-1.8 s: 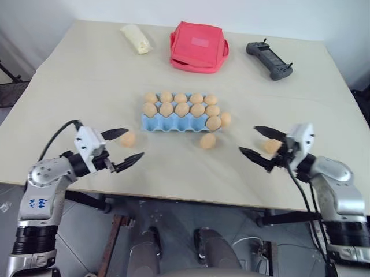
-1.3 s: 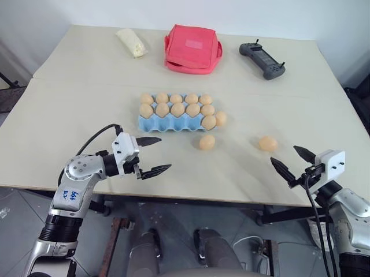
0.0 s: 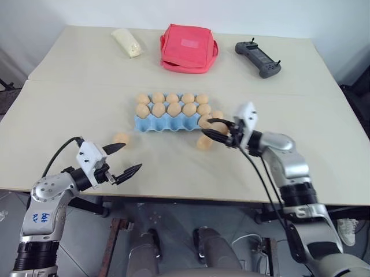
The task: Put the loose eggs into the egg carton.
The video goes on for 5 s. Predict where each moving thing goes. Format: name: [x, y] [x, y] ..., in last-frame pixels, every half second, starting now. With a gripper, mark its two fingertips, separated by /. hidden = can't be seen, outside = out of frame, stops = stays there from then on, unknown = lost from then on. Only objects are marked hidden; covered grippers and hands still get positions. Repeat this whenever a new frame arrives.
brown egg: [218, 129] [202, 123] [197, 122] [195, 122] [191, 122] [188, 122] [185, 121] [182, 121] hidden [187, 121] [188, 121]
brown egg: [217, 118] [220, 119] [223, 120] [221, 119] [218, 118] [216, 119] [217, 123] [209, 109] [168, 111] [170, 119] [171, 122]
brown egg: [121, 140] [124, 139] [127, 139] hidden [121, 140] hidden hidden [114, 144] [113, 143] [116, 142] hidden
left gripper: [126, 144]/[142, 164] [133, 140]/[149, 160] [144, 135]/[159, 157] [156, 129]/[169, 151] [151, 131]/[165, 152] [145, 134]/[160, 154] [144, 134]/[159, 155] [132, 139]/[148, 158] [125, 143]/[142, 159] [130, 140]/[146, 158] [149, 129]/[164, 149]
right gripper: [207, 120]/[201, 130] [214, 115]/[204, 129] [238, 116]/[224, 135] [257, 127]/[243, 145] [239, 115]/[226, 133] [219, 111]/[208, 129] [214, 116]/[209, 127] [206, 100]/[200, 113] [165, 106]/[160, 118] [205, 110]/[195, 129] [245, 129]/[234, 149]

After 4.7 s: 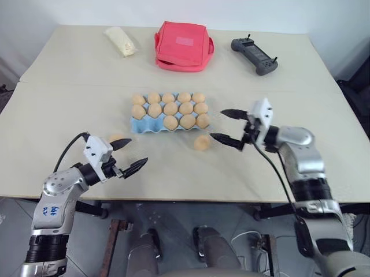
brown egg: [187, 121] [190, 121] [192, 122] [190, 121] hidden hidden [190, 121] [188, 121] [191, 121] [195, 122] [195, 122]
brown egg: [171, 122] [172, 122] [175, 122] [173, 122] [171, 122] [169, 123] [173, 122] [172, 122] [174, 122] [178, 122] [179, 122]
brown egg: [202, 143] [204, 143] [206, 143] [204, 141] [170, 126] [154, 121] [157, 122] [157, 122] [159, 122] [163, 122] [163, 122]
left gripper: [132, 140]/[148, 158] [147, 130]/[162, 150] [144, 132]/[160, 151] [131, 137]/[147, 156] [119, 140]/[137, 157] [114, 142]/[134, 157] [132, 133]/[150, 151] [145, 128]/[160, 148] [104, 135]/[125, 150] [82, 140]/[107, 150] [114, 121]/[133, 132]
right gripper: [220, 112]/[209, 134] [238, 130]/[226, 149] [219, 132]/[208, 151] [206, 134]/[195, 148] [172, 119]/[161, 133] [156, 106]/[144, 125] [191, 123]/[184, 147] [228, 130]/[222, 155] [224, 132]/[219, 158] [215, 133]/[211, 161] [211, 134]/[207, 162]

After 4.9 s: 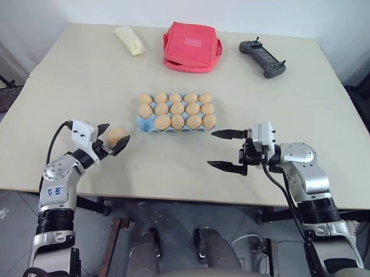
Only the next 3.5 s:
brown egg: [194, 122] [199, 122] [198, 122] [199, 122] [201, 122] [200, 122] stops
brown egg: [177, 122] [183, 122] [182, 122] [183, 122] [185, 122] [184, 122] stops
brown egg: [162, 122] [168, 121] [167, 121] [168, 121] [169, 121] [168, 121] stops
brown egg: [117, 137] [126, 136] hidden [125, 134] [128, 137] [126, 137] [136, 131] [149, 123]
left gripper: [110, 124]/[130, 135] [131, 111]/[144, 121] [142, 108]/[160, 122] [106, 131]/[125, 145] [108, 122]/[128, 136] [124, 129]/[136, 137] [130, 120]/[143, 130] [133, 107]/[150, 122]
right gripper: [210, 134]/[207, 162] [211, 134]/[206, 162] [210, 131]/[203, 158] [210, 133]/[204, 161] [209, 133]/[203, 160] [209, 131]/[202, 158] [209, 130]/[201, 157] [208, 130]/[200, 156]

